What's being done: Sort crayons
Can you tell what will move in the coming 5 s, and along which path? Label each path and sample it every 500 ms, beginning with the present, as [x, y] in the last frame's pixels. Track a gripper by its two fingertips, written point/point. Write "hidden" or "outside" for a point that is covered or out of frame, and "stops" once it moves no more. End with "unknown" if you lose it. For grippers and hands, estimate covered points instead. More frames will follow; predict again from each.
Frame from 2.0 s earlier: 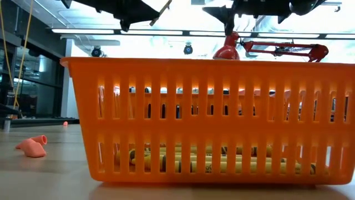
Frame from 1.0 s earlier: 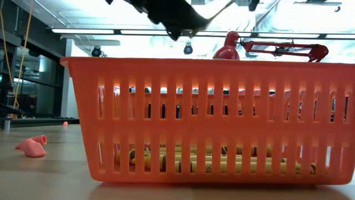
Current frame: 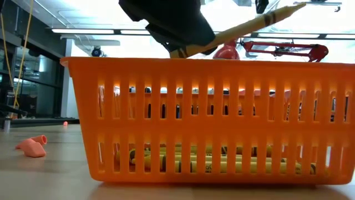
yellow crayon: [236, 32] [222, 154] stops
robot's left gripper: [212, 44]/[211, 39] [198, 52]/[193, 35] outside [164, 15]/[165, 3] [165, 7]/outside [165, 12]/outside [163, 20]/[163, 8] [163, 21]/[163, 8] [163, 21]/[163, 9] [161, 29]/[161, 18] [160, 30]/[161, 18]
robot's right gripper: outside outside outside outside outside/[199, 8] outside/[199, 6] outside/[199, 9] outside/[199, 11] [200, 24]/[204, 36] [252, 95]/[261, 96] [262, 122]/[269, 122]

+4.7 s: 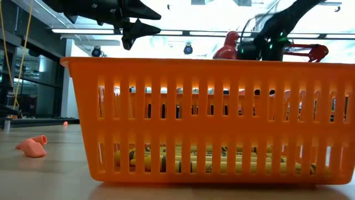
yellow crayon: hidden hidden hidden hidden hidden hidden [214, 47] [206, 11] [201, 11] hidden [235, 40]
robot's right gripper: [262, 111]/[269, 111] [263, 124]/[269, 124] [266, 128]/[270, 127] [264, 129]/[271, 128] [266, 132]/[268, 132] [261, 122]/[261, 122] [217, 45]/[217, 45] [205, 8]/[205, 8] [201, 8]/[201, 8] outside [241, 55]/[240, 55]

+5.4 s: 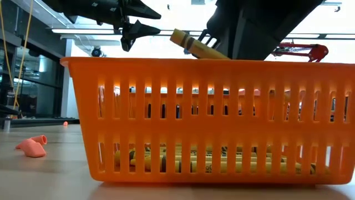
yellow crayon: [239, 68] [230, 96] [222, 124] [214, 151] stops
robot's left gripper: [160, 31]/[161, 18] [160, 31]/[161, 18] [160, 31]/[161, 18] [160, 31]/[161, 18] [160, 31]/[161, 18] [166, 6]/outside stops
robot's right gripper: [240, 74]/[238, 75] [259, 57]/[225, 84] [296, 73]/[285, 82] [226, 11]/[224, 25] outside/[215, 11] [215, 2]/[215, 13] [238, 70]/[245, 73] [251, 109]/[256, 109] [255, 123]/[257, 121] [258, 126]/[260, 125] [259, 127]/[261, 127]

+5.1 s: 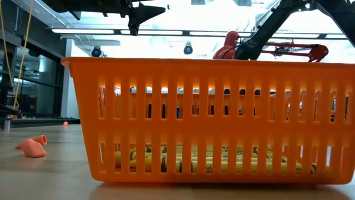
yellow crayon: hidden hidden hidden hidden hidden hidden [212, 13] [229, 6] hidden hidden hidden
robot's left gripper: [165, 9]/outside [165, 9]/outside [165, 9]/outside [163, 9]/outside [163, 12]/[163, 1] [163, 12]/[163, 1] [163, 12]/[163, 1] [163, 13]/[163, 1] [163, 14]/[163, 2] stops
robot's right gripper: [259, 127]/[260, 127] [264, 135]/[265, 134] [256, 126]/[256, 126] [246, 92]/[246, 92] [210, 26]/[210, 26] [206, 9]/[206, 9] [205, 9]/[205, 9] outside outside outside outside

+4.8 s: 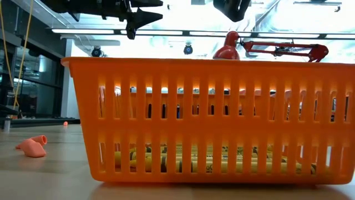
yellow crayon: hidden [211, 2] [205, 19] [165, 113] stops
robot's left gripper: [163, 15]/[163, 4] [163, 16]/[163, 4] [162, 18]/[163, 7] [162, 18]/[163, 7] [162, 20]/[162, 9] [162, 20]/[162, 9] [162, 19]/[163, 7] outside outside [121, 9]/[121, 9] [104, 22]/[104, 22]
robot's right gripper: outside outside outside outside/[187, 16] [303, 67]/[292, 77] [229, 30]/[231, 43] [215, 4]/[215, 5] [216, 1]/[216, 1] [218, 11]/[218, 11] [218, 14]/[218, 14] [220, 13]/[220, 13]

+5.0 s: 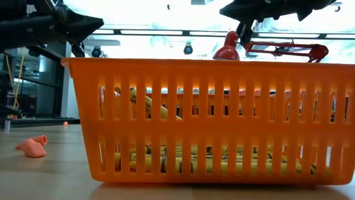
robot's left gripper: [104, 22]/[104, 22] [105, 36]/[105, 36] [104, 52]/[104, 52] stops
robot's right gripper: [220, 13]/[220, 13] [242, 9]/[242, 9] outside [271, 19]/[271, 19] [272, 66]/[272, 66] [277, 83]/[277, 83] stops

